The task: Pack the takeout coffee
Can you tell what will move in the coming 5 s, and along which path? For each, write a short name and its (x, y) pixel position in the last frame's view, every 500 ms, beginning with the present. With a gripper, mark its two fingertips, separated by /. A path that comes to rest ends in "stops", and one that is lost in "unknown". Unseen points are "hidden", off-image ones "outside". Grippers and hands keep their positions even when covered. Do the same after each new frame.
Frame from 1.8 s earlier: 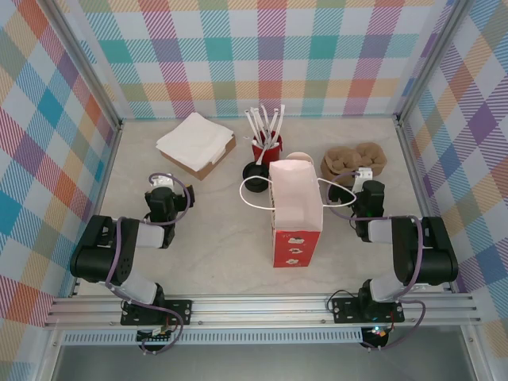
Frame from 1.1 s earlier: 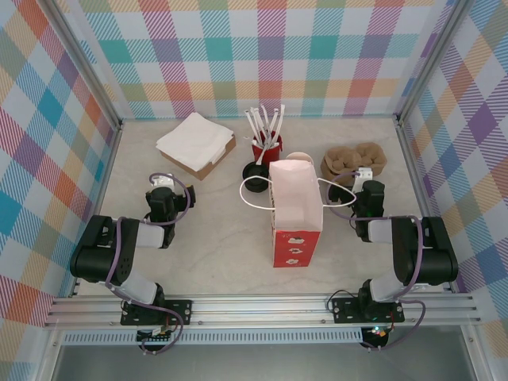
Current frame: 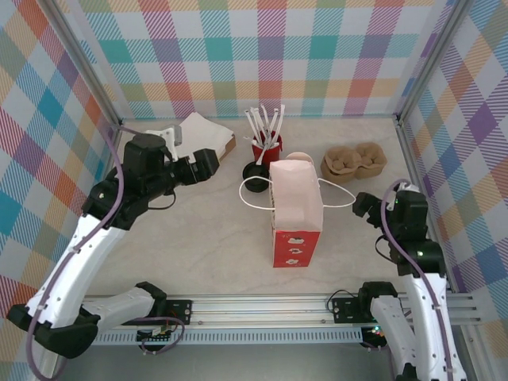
red and white paper bag: (295, 213) (295, 213) (296, 213) (294, 212) (277, 206) (241, 192) (204, 178) (172, 167) (143, 157) (137, 151) (132, 151)
robot's left gripper: (188, 163)/(214, 157) (248, 176)/(279, 185) (263, 193)/(292, 200) (271, 203)/(284, 207) (274, 201)/(275, 201) (241, 182)/(242, 183) (181, 170)/(181, 170) (135, 154)/(135, 154) (117, 138)/(118, 138) (111, 129)/(111, 129) (96, 135)/(110, 130)

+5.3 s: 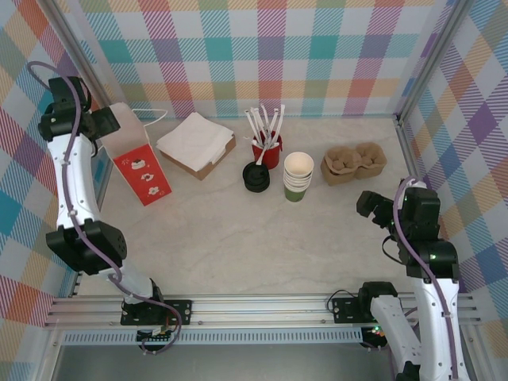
green paper cup: (298, 170) (298, 170) (298, 170) (298, 170) (298, 169) (299, 167) (302, 159) (297, 170) (275, 203) (259, 218) (256, 220)
robot's left gripper: (80, 134)/(107, 123) (123, 128)/(147, 115) (210, 185)/(231, 179) (223, 216)/(243, 207) (224, 216)/(244, 208) (223, 217)/(244, 208) (220, 217)/(241, 208) (212, 214)/(235, 205) (206, 214)/(229, 204) (199, 214)/(222, 205) (198, 214)/(222, 205)
robot's right gripper: (366, 196)/(397, 209) (354, 197)/(382, 208) (344, 193)/(360, 203) (317, 169)/(332, 176) (309, 159)/(317, 163) (312, 164)/(314, 164) (316, 156)/(317, 156) (318, 157)/(318, 157) (290, 204)/(290, 204) (270, 213)/(270, 213) (268, 214)/(272, 214)

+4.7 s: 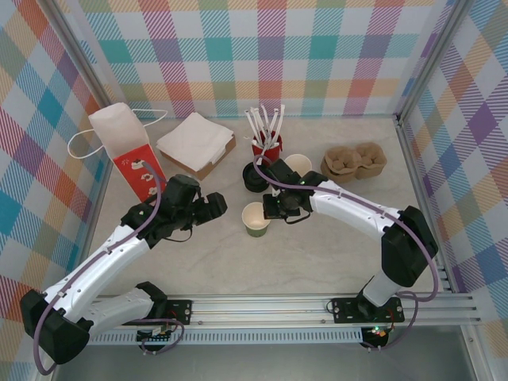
robot's left gripper: (198, 214)/(222, 205) (198, 215)/(222, 205) (208, 209)/(229, 198) (219, 190)/(236, 181) (231, 171)/(246, 167) (237, 171)/(249, 169) (242, 172)/(249, 171) (243, 172)/(246, 172) (242, 172)/(245, 172) stops
robot's right gripper: (269, 213)/(269, 213) (269, 215)/(276, 214) (279, 193)/(302, 193) (291, 204)/(316, 205) (294, 205)/(320, 207) stops

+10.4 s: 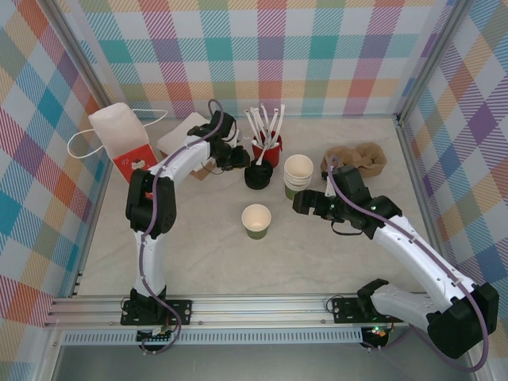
black cup lid: (260, 171) (260, 171) (260, 171) (261, 171) (262, 171) (258, 171) (254, 171) (247, 172) (238, 174) (234, 175) (239, 178)
robot's left gripper: (241, 166)/(247, 165) (245, 165)/(251, 164) (247, 165)/(253, 164) (250, 169)/(257, 169) (251, 172)/(254, 172) (250, 172)/(252, 172) (248, 163)/(249, 163) (237, 175)/(238, 175) (229, 178)/(230, 178) (226, 179)/(226, 179) (225, 182)/(231, 179)
robot's right gripper: (296, 202)/(320, 207) (296, 202)/(320, 207) (296, 202)/(320, 207) (297, 202)/(321, 207) (297, 202)/(321, 207) (297, 202)/(321, 207) (297, 202)/(321, 207) (290, 200)/(312, 205) (254, 181)/(274, 182) (232, 175)/(246, 175) (237, 179)/(241, 178)

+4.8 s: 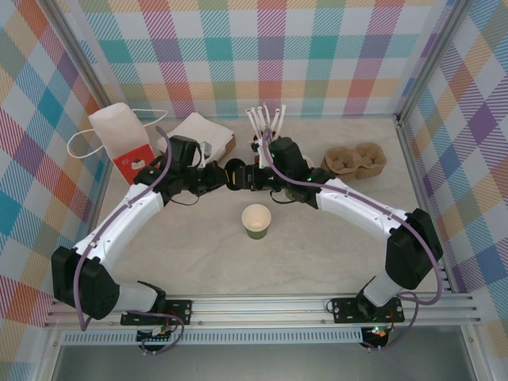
black cup lid: (235, 175) (244, 184) (247, 193) (243, 203) (245, 204) (249, 201) (253, 193) (257, 186) (259, 184) stops
robot's left gripper: (227, 180)/(228, 179) (214, 187)/(229, 179) (212, 184)/(219, 165) (223, 186)/(228, 168) (229, 182)/(232, 173) (237, 178)/(238, 176) (246, 178)/(248, 177) (257, 183)/(258, 183) (261, 185)/(262, 185) stops
robot's right gripper: (233, 177)/(240, 177) (246, 180)/(250, 179) (242, 187)/(247, 183) (233, 191)/(238, 186) (232, 190)/(237, 186) (239, 202)/(253, 187) (272, 210)/(289, 186) (265, 202)/(276, 172) (259, 195)/(266, 166) (260, 199)/(267, 173) (261, 196)/(268, 172)

